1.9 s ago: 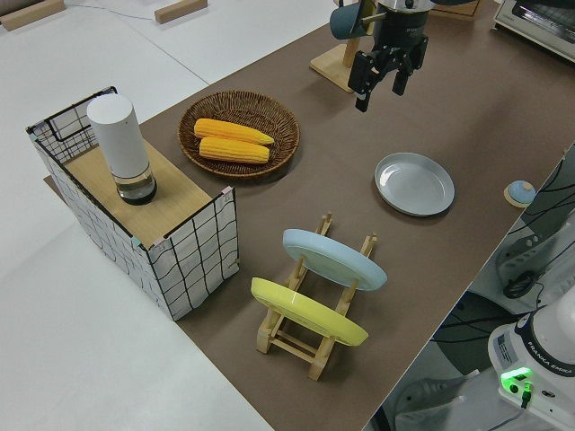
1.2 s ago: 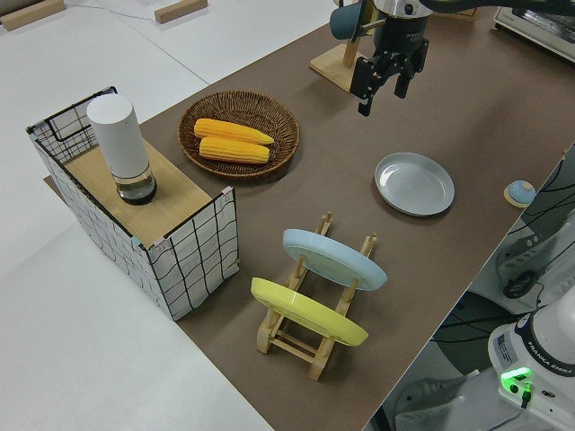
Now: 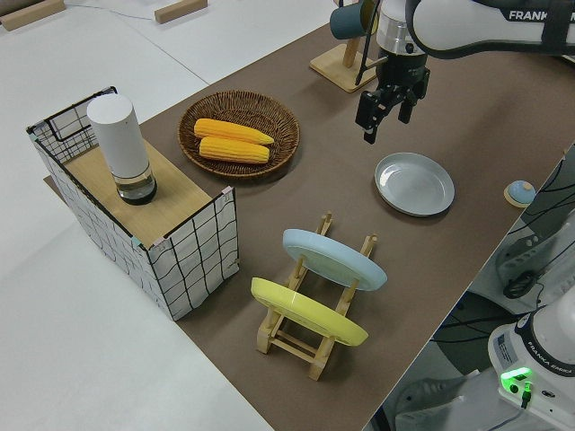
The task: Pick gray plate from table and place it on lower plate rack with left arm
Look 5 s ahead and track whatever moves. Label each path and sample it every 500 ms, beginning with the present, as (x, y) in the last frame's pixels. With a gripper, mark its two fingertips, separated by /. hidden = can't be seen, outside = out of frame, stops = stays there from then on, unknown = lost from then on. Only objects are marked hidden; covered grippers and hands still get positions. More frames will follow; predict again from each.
gray plate: (414, 184) (414, 184) (414, 184) (414, 184) (414, 184) (414, 184) (414, 184) (414, 184) (414, 185) (414, 184) (417, 171)
robot's left gripper: (401, 123)/(369, 141) (403, 139)/(373, 159) (405, 157)/(377, 177) (406, 179)/(379, 200) (407, 191)/(380, 211) (404, 194)/(378, 213) (402, 197)/(376, 216) (398, 201)/(374, 219) (389, 210)/(385, 213) (387, 208)/(387, 208) (392, 185)/(392, 185)

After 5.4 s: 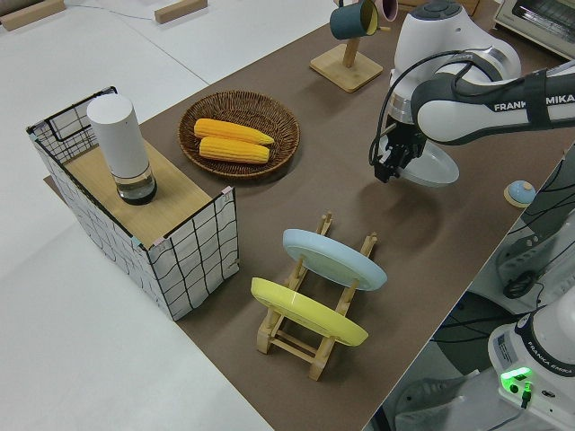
gray plate: (420, 160) (425, 131) (429, 108) (424, 119) (413, 130) (397, 142) (380, 154) (373, 166) (368, 177) (366, 182) (364, 188)
robot's left gripper: (393, 179)/(393, 179) (395, 148)/(395, 148) (398, 123)/(398, 123) (392, 129)/(392, 129) (383, 148)/(383, 148) (365, 155)/(365, 155) (355, 158)/(355, 158) (352, 171)/(352, 171) (354, 175)/(354, 175) (359, 175)/(359, 175) (357, 183)/(357, 183)

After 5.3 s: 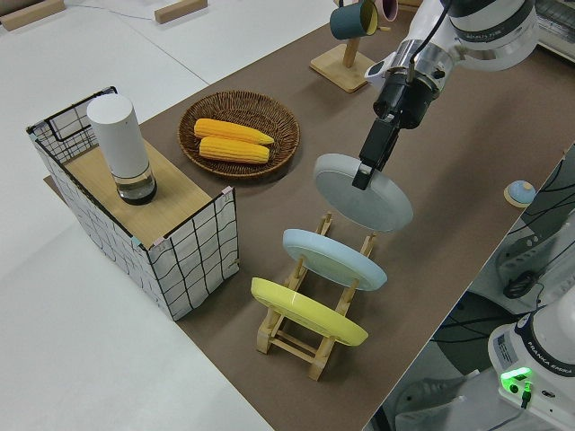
gray plate: (363, 192) (362, 200) (360, 205) (359, 210) (358, 211) (357, 211) (356, 211) (356, 213) (356, 215) (353, 215) (351, 216)
robot's left gripper: (356, 192)/(356, 192) (359, 196)/(359, 196) (354, 210)/(354, 210) (354, 213)/(354, 213) (349, 217)/(349, 217) (348, 217)/(348, 217) (350, 214)/(350, 214) (352, 218)/(352, 218) (351, 219)/(351, 219) (348, 219)/(348, 219) (346, 219)/(347, 218)

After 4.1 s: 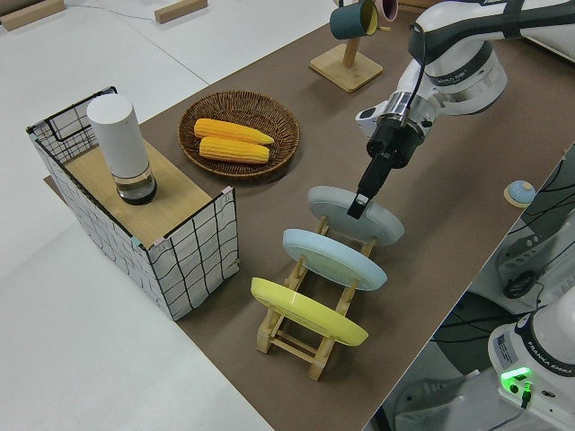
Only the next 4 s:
robot's left gripper: (351, 220)/(351, 220) (347, 219)/(347, 219) (345, 219)/(347, 217) (345, 218)/(353, 206) (349, 212)/(351, 205) (354, 181)/(347, 179) (353, 168)/(345, 167) (371, 124)/(360, 134) (400, 80)/(378, 97)

